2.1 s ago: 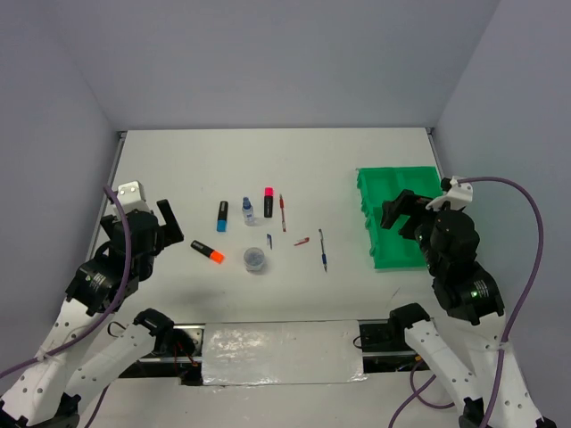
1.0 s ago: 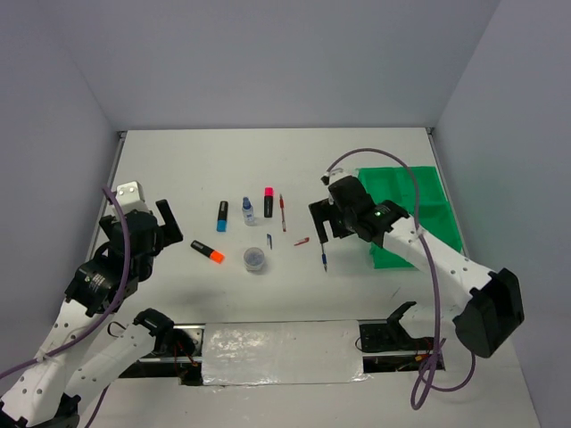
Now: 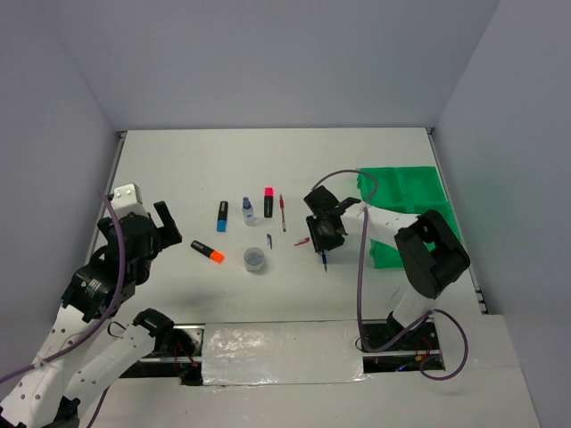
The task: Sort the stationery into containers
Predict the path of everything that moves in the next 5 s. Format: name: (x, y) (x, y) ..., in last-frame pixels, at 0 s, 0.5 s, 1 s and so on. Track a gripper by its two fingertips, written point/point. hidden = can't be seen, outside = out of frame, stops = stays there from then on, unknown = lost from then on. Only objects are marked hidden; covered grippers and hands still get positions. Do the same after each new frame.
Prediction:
blue pen: (323, 250) (329, 249) (327, 236) (322, 223) (318, 211) (317, 209) (316, 200) stops
robot's right gripper: (318, 251)/(327, 249) (329, 247)/(329, 247) (328, 216)/(328, 216) (324, 212)/(324, 212) (318, 212)/(318, 212) (318, 205)/(320, 218) (312, 175)/(323, 199) (296, 161)/(315, 146) (312, 195)/(319, 174) (318, 211)/(324, 193) (320, 209)/(323, 199)

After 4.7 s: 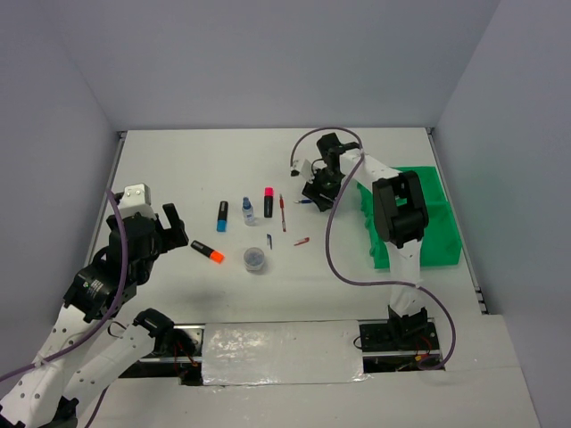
blue pen: (316, 201) (316, 203) (314, 203) (323, 167) (358, 170) (372, 187) (366, 197) (358, 202) (346, 209) (334, 217) (307, 236)
blue pen cap: (269, 241) (269, 241) (269, 241) (269, 241) (269, 241) (269, 241) (269, 241) (271, 236) (275, 225) (279, 214) (284, 197)
robot's left gripper: (147, 228)/(181, 221) (148, 228)/(182, 221) (148, 227)/(183, 221) (153, 226)/(188, 220) (253, 208)/(285, 213) (262, 224)/(285, 227) (257, 230)/(279, 232) (257, 237)/(274, 239) (267, 238)/(267, 238) (274, 221)/(274, 221) (281, 194)/(281, 194)
robot's right gripper: (321, 211)/(326, 198) (319, 209)/(323, 199) (318, 206)/(318, 205) (324, 187)/(325, 187) (360, 168)/(361, 167) (368, 197)/(369, 197) (363, 203)/(364, 202) (360, 204)/(361, 204) (354, 206)/(355, 206) (334, 219)/(335, 219) (300, 251)/(300, 251)

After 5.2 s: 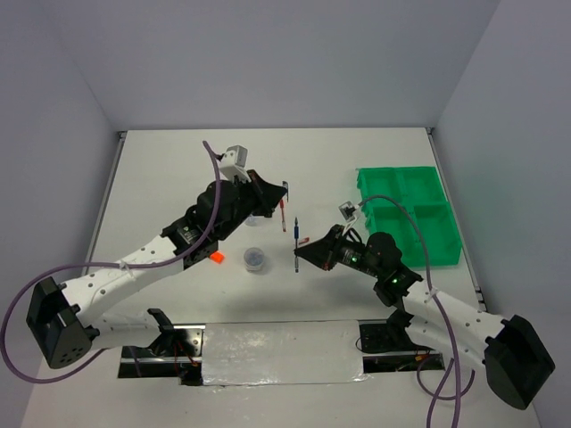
blue pen: (296, 244) (287, 234) (285, 231) (287, 230) (287, 227) (287, 224) (288, 218) (289, 210) (290, 204) (288, 200) (322, 197)
blue pen cap: (285, 190) (285, 189) (288, 191) (288, 192) (288, 192) (288, 192) (287, 192) (287, 185) (286, 181) (284, 177) (321, 176)
robot's left gripper: (283, 188)/(283, 188) (283, 187)/(283, 187) (285, 189)/(285, 189) (286, 190)/(286, 190) (286, 191)/(286, 191) (287, 191)/(287, 191) (286, 192)/(286, 192) (285, 185)/(285, 185) (285, 183)/(285, 183) (283, 180)/(283, 180) (263, 188)/(290, 190)
robot's right gripper: (295, 250)/(295, 250) (285, 240)/(286, 240) (284, 237)/(284, 237) (286, 237)/(286, 237) (287, 235)/(287, 235) (286, 231)/(287, 231) (287, 223)/(287, 223) (292, 213)/(292, 213) (289, 211)/(290, 211) (292, 205)/(292, 204) (291, 190)/(291, 190)

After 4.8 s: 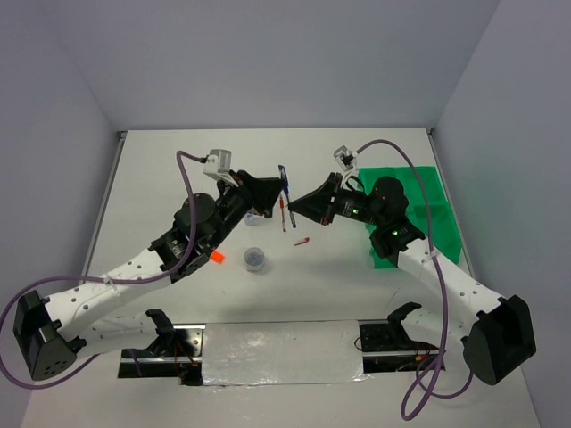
blue pen: (287, 197) (361, 197) (395, 214) (393, 229) (387, 231) hidden hidden hidden hidden hidden hidden
blue pen cap: (283, 175) (366, 178) hidden hidden hidden hidden hidden hidden hidden hidden hidden
robot's left gripper: (278, 180)/(285, 181) (222, 184)/(254, 181) (200, 227)/(233, 228) (209, 231)/(241, 234) (219, 229)/(250, 233) (244, 233)/(274, 237) (267, 219)/(295, 220) (250, 206)/(281, 206) (185, 222)/(219, 226) (193, 241)/(224, 249) (193, 241)/(224, 250)
robot's right gripper: (289, 204)/(290, 203) (336, 182)/(337, 182) (400, 223)/(401, 223) (391, 231)/(393, 233) (382, 225)/(395, 233) (350, 201)/(374, 204) (334, 214)/(358, 217) (312, 216)/(339, 229) (296, 221)/(313, 238) (301, 232)/(312, 245) (303, 236)/(311, 246)

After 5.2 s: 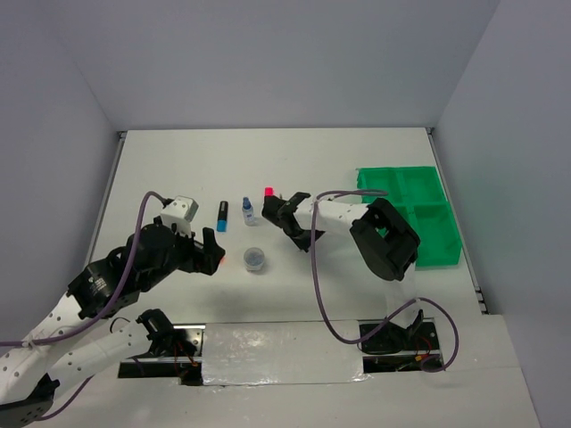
red pen: (282, 212) (282, 212) (282, 212) (282, 212) (282, 212) (285, 211) (293, 222) (321, 226) (331, 235) stops
red pen cap: hidden hidden hidden (364, 202) (360, 207) (359, 209) (368, 204) (352, 203) (347, 197) stops
robot's left gripper: (193, 241)/(224, 250) (195, 242)/(226, 251) (252, 228)/(282, 231) (276, 212)/(302, 211) (276, 214)/(299, 214) (284, 216)/(288, 216) (293, 227)/(293, 227) (315, 234)/(315, 234) (326, 242)/(326, 242) stops
robot's right gripper: (308, 243)/(309, 244) (309, 236)/(309, 236) (350, 198)/(350, 198) (367, 199)/(367, 199) (361, 205)/(361, 205) (360, 205)/(360, 205) (368, 204)/(368, 204) (354, 201)/(354, 201) (348, 196)/(348, 196) stops

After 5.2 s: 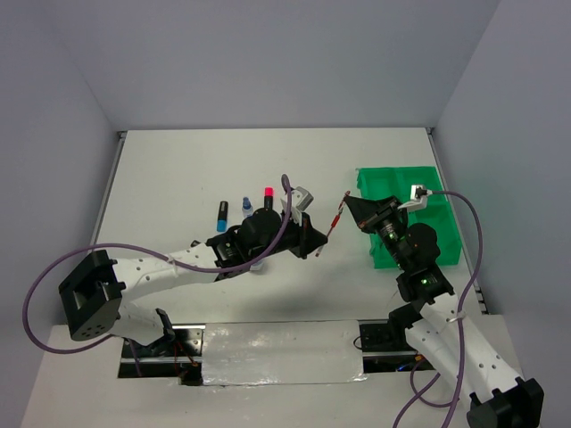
red pen: (330, 231) (329, 230) (327, 230) (322, 228) (316, 226) (312, 228) (310, 230) (313, 218) (337, 196) (378, 193) (402, 204)
red pen cap: (344, 199) (343, 201) (338, 205) (332, 206) (327, 206) (324, 209) (322, 211) (322, 198) (344, 175) (385, 173) (411, 185)
robot's left gripper: (326, 238)/(326, 238) (324, 236)/(324, 236) (324, 232)/(324, 232) (319, 233)/(319, 233) (310, 231)/(310, 231) (307, 234)/(307, 234) (305, 235)/(305, 235) (305, 235)/(305, 235) (317, 209)/(317, 209) (385, 201)/(385, 201) (399, 213)/(399, 213)
robot's right gripper: (347, 197)/(347, 197) (345, 198)/(345, 198) (339, 202)/(339, 202) (333, 206)/(333, 206) (327, 207)/(327, 207) (324, 210)/(324, 210) (321, 213)/(321, 213) (320, 212)/(321, 212) (328, 220)/(337, 220) (424, 213)/(440, 227) (425, 224)/(444, 236)

